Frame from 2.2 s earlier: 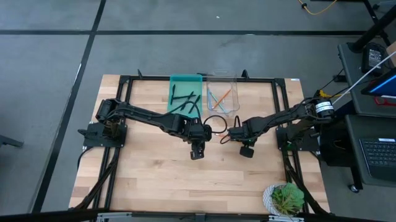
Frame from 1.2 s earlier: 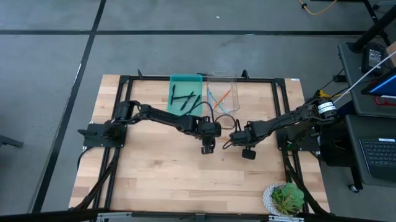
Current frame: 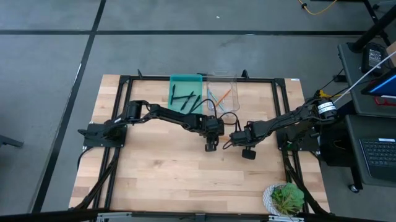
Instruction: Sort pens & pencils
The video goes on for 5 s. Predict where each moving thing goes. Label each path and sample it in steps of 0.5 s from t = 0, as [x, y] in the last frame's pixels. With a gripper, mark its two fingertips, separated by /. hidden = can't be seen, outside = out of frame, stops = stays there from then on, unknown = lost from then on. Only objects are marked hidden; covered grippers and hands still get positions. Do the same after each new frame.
orange pencil: [222, 137] [224, 132] [226, 127] [225, 101] [224, 81] [222, 86] [220, 95] [220, 96] [220, 97] hidden hidden
robot's left gripper: [216, 136]/[216, 138] [216, 137]/[216, 137] [216, 136]/[216, 136] [220, 121]/[220, 122] [210, 91]/[210, 91] [212, 92]/[212, 92] [215, 96]/[215, 96] [214, 95]/[218, 96] [216, 100]/[220, 101] [216, 110]/[219, 112] [211, 100]/[213, 103]
robot's right gripper: [248, 144]/[248, 143] [248, 144]/[249, 141] [250, 143]/[251, 139] [257, 142]/[257, 139] [259, 139]/[260, 135] [259, 139]/[259, 135] [260, 139]/[259, 135] [260, 139]/[260, 135] [260, 139]/[259, 135] [252, 139]/[251, 135] [249, 131]/[248, 126]

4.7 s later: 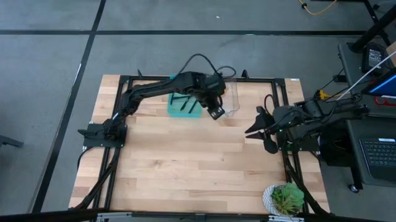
robot's left gripper: [215, 109]/[217, 112] [208, 96]/[211, 100] [198, 89]/[200, 93] [185, 82]/[187, 87] [175, 80]/[177, 83] [168, 87]/[169, 91] [160, 96]/[161, 99] [154, 101]/[155, 104] [154, 107]/[154, 110] stops
robot's right gripper: [247, 138]/[246, 134] [250, 128]/[249, 124] [250, 118]/[249, 113] [253, 103]/[253, 98] [251, 102]/[251, 98] [253, 108]/[253, 104] [254, 116]/[253, 112] [254, 116]/[253, 113] [254, 119]/[254, 115] [255, 119]/[255, 115] [251, 121]/[251, 118]

